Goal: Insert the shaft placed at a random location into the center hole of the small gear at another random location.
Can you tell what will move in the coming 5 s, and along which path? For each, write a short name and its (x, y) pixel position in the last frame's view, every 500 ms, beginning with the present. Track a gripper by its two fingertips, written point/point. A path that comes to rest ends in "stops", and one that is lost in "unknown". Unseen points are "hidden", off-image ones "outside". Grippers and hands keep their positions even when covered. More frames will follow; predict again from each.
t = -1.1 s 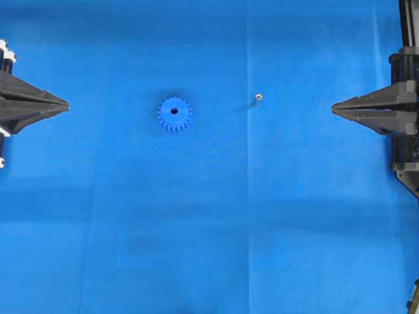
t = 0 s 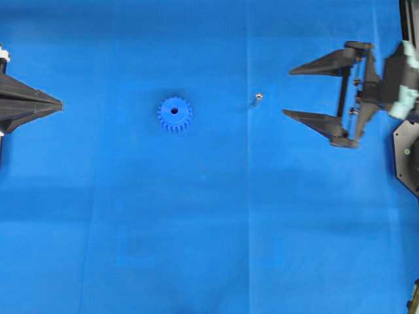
small metal shaft: (257, 99) (258, 99) (258, 98) (258, 97) (259, 93) (264, 88) (230, 89) (188, 94) (173, 97) (170, 98) (168, 99)
robot's right gripper: (285, 109)/(294, 66) (259, 106)/(271, 72) (252, 105)/(263, 76) (258, 93)/(259, 89) (258, 88)/(259, 85) (263, 83)/(264, 80) (233, 85)/(234, 81) (177, 91)/(178, 87) (165, 97)/(166, 93) (163, 101)/(164, 97) (162, 93)/(163, 89)

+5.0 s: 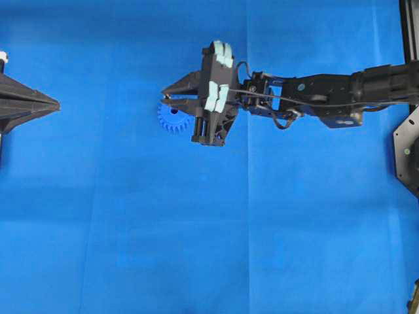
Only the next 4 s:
small metal shaft: (168, 99) (169, 102) (171, 104) (172, 100) (172, 101) (173, 107) (174, 109) stops
robot's right gripper: (162, 94)/(163, 90) (164, 91)/(165, 87) (165, 101)/(166, 97) (168, 97)/(169, 93) (167, 96)/(168, 92) (169, 102)/(170, 98) (170, 105)/(171, 102) (172, 107)/(174, 102) (166, 119)/(177, 83)

